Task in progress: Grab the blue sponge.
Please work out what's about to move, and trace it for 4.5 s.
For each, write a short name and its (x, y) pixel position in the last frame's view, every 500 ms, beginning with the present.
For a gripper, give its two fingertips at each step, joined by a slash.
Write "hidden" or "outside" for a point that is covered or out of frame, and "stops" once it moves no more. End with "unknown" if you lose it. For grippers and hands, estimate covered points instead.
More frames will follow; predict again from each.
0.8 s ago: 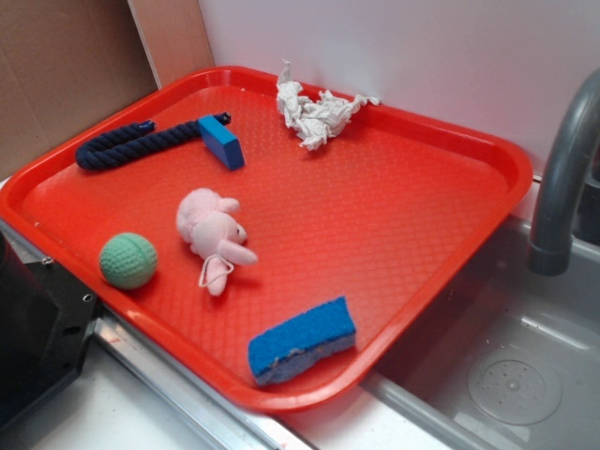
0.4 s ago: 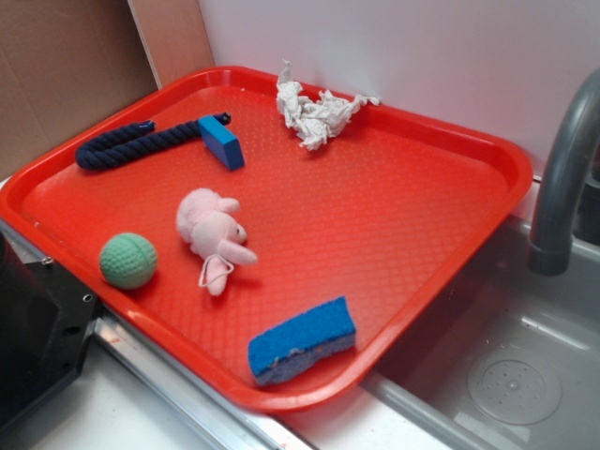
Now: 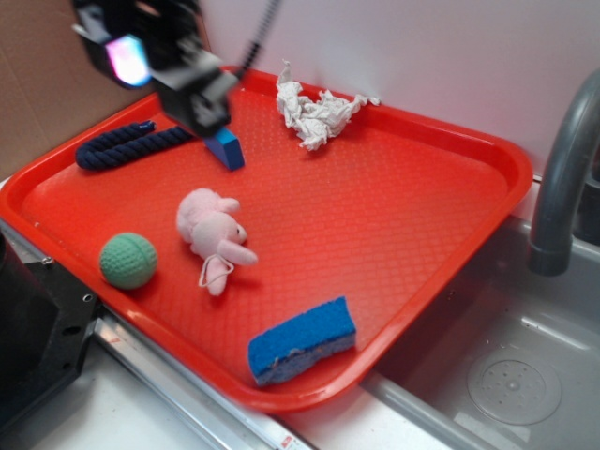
blue sponge: (302, 340) (302, 340) (302, 340) (284, 329) (257, 321) (257, 321) (255, 319) (251, 315) (222, 211) (132, 67)
robot's right gripper: (147, 95)/(203, 130) (273, 188)/(326, 247) (285, 309)/(316, 385) (304, 319)/(326, 364) (259, 300)/(269, 320) (235, 253)/(251, 289) (251, 310)/(268, 371) (257, 328)/(272, 379) (230, 232)/(250, 267) (73, 38)/(113, 52)

